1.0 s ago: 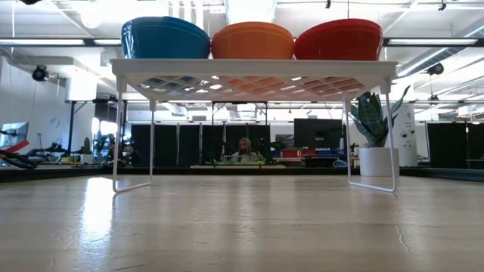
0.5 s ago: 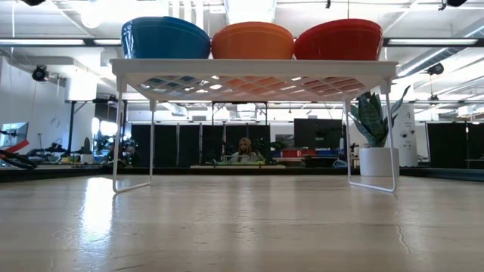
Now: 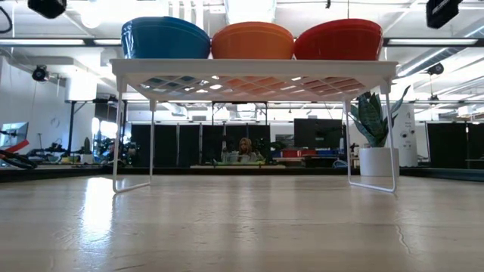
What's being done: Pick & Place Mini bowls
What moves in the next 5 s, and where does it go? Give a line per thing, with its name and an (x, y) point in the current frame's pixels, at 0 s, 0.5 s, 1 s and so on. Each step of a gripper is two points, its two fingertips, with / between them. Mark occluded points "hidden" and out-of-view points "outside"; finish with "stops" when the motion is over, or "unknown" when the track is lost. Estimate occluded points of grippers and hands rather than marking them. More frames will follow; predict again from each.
left gripper: outside outside (102, 27)/(102, 31) (103, 45)/(103, 50) stops
right gripper: outside outside (417, 15)/(416, 20) (417, 32)/(415, 37) stops

